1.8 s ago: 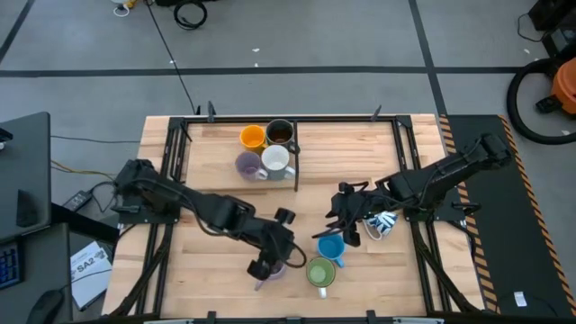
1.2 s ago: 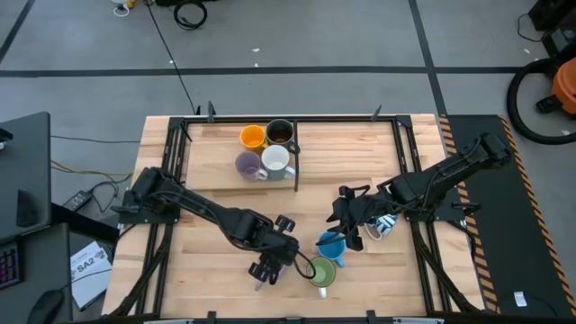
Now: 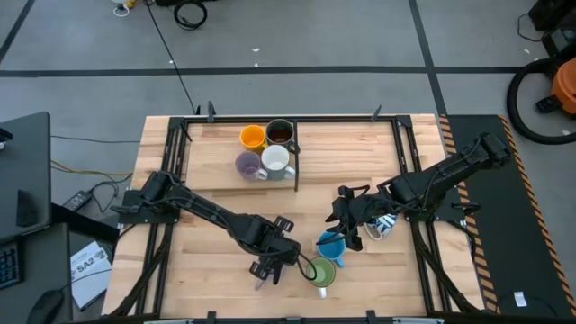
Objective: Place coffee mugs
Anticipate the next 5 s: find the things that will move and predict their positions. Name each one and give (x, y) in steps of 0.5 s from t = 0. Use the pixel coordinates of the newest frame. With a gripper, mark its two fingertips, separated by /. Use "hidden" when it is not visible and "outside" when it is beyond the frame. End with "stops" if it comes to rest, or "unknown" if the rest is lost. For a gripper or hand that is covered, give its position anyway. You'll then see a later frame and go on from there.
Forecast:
lavender ribbed mug: (273, 267) (269, 265) (262, 259) (249, 215) (226, 159) (207, 121) (216, 125) (220, 126) (220, 133) (220, 138) (222, 142)
robot's left gripper: (281, 250)/(280, 253) (276, 248)/(275, 249) (272, 238)/(271, 240) (251, 190)/(251, 192) (216, 131)/(217, 132) (193, 104)/(194, 105) (204, 109)/(206, 110) (207, 111)/(208, 112) (206, 114)/(207, 115) (206, 125)/(208, 126) (209, 132)/(210, 133)

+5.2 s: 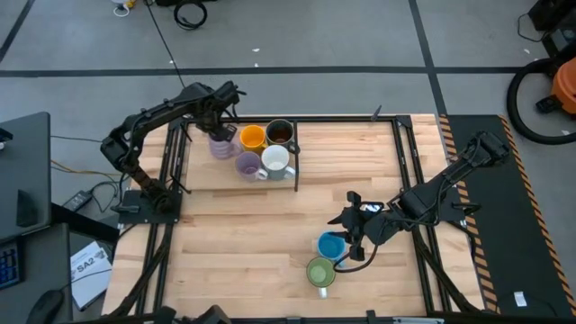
robot's left gripper: (210, 131)/(212, 132) (212, 130)/(215, 131) (213, 130)/(218, 133) (212, 128)/(221, 132) (217, 112)/(226, 117) (253, 144)/(259, 153) (278, 185)/(280, 197) (278, 195)/(280, 207) stops
robot's right gripper: (328, 233)/(329, 224) (329, 233)/(329, 224) (331, 238)/(331, 228) (334, 242)/(334, 232) (336, 245)/(336, 235) (354, 240)/(356, 231) (384, 244)/(387, 237) (398, 242)/(403, 237) (393, 237)/(397, 232) (387, 238)/(391, 232) (379, 232)/(384, 228)

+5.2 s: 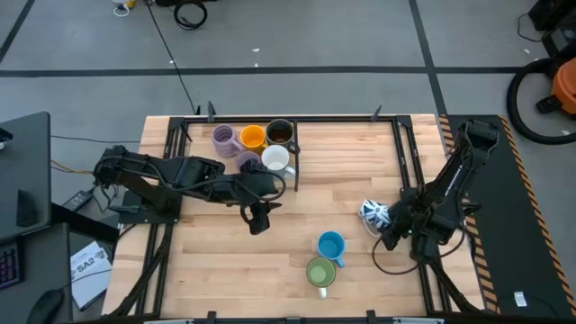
blue and white patterned mug: (377, 216) (375, 211) (376, 215) (369, 203) (340, 196) (305, 191) (295, 195) hidden hidden hidden hidden
robot's left gripper: (278, 192)/(281, 205) (282, 192)/(283, 205) (262, 189)/(263, 202) (251, 209)/(252, 221) stops
robot's right gripper: (378, 229)/(382, 225) (375, 222)/(377, 220) (376, 226)/(377, 224) (375, 216)/(376, 214) (351, 194)/(352, 192) (316, 202)/(316, 199) (305, 211)/(304, 209) (312, 220)/(311, 218) (313, 220)/(312, 218) (310, 221)/(309, 217) (310, 226)/(308, 222)

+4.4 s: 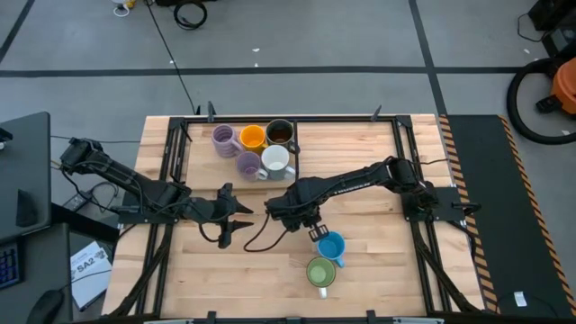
robot's left gripper: (254, 213)/(254, 224) (254, 213)/(254, 224) (254, 213)/(254, 224) (254, 213)/(254, 224) (254, 213)/(254, 224) (254, 213)/(254, 224) (265, 206)/(266, 218) (298, 204)/(298, 217) (313, 216)/(313, 228) (310, 218)/(310, 230) (302, 214)/(303, 223)
robot's right gripper: (311, 220)/(309, 217) (310, 224)/(309, 221) (308, 230)/(305, 222) (309, 229)/(305, 221) (307, 222)/(303, 213) (319, 210)/(315, 200) (338, 192)/(337, 183) (347, 186)/(347, 178) stops

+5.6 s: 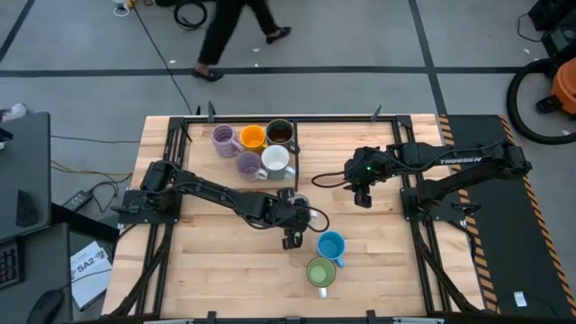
blue and white patterned mug: (301, 210) (300, 210) (300, 210) (279, 199) (241, 174) (202, 148) (189, 144) (196, 156) (199, 168) stops
robot's left gripper: (302, 217)/(302, 221) (301, 218)/(301, 219) (298, 219)/(298, 221) (279, 211)/(279, 213) (238, 185)/(238, 187) (202, 156)/(202, 158) (186, 155)/(186, 157) (194, 168)/(194, 170) (198, 179)/(198, 181) (201, 183)/(201, 186) (200, 178)/(200, 181)

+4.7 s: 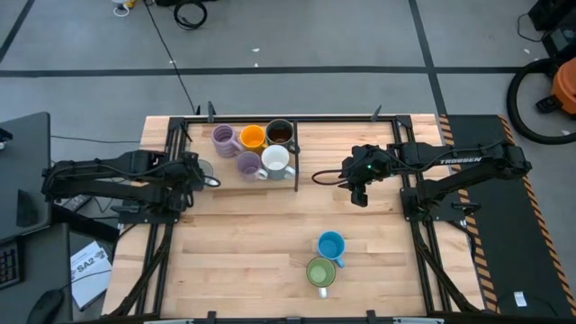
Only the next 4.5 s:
robot's left gripper: (201, 183)/(200, 186) (202, 178)/(202, 180) (203, 177)/(203, 180) (203, 175)/(203, 182) (208, 174)/(208, 181) (211, 159)/(212, 167) (214, 131)/(218, 137) (198, 147)/(203, 152) (193, 151)/(198, 156) (193, 154)/(197, 159)

